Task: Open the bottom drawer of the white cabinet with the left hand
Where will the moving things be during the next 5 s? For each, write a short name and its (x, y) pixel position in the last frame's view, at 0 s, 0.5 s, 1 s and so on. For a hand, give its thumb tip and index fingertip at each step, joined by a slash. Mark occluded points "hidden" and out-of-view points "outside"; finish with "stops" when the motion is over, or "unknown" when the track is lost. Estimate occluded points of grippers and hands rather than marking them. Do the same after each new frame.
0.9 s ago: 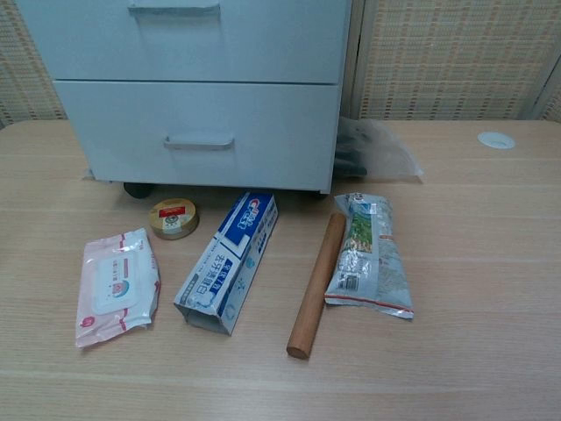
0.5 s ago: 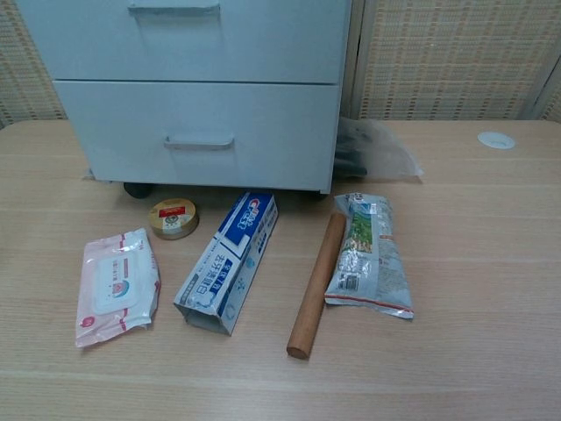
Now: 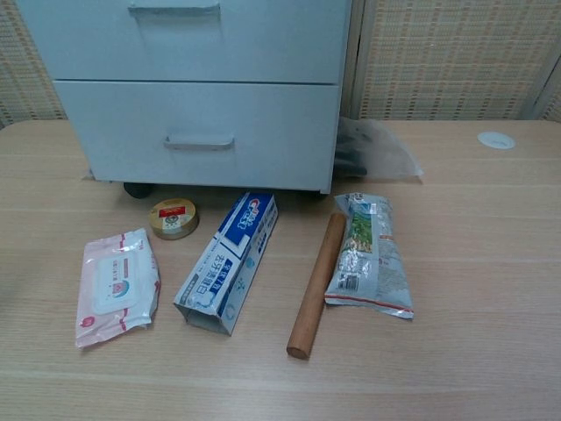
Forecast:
white drawer with handle: (205, 135) (205, 135) (205, 135) (205, 135) (205, 135) (201, 140) (196, 149) (191, 156) (188, 162) (186, 167) (185, 171)
left robot hand: outside (32, 135)/(91, 130) (99, 148)/(151, 138) (136, 144)/(182, 133) (146, 148)/(190, 140) (147, 153)/(191, 150) (138, 166)/(185, 167) (125, 178)/(177, 180) (110, 187)/(166, 190) (95, 198)/(153, 198) (73, 192)/(134, 189)

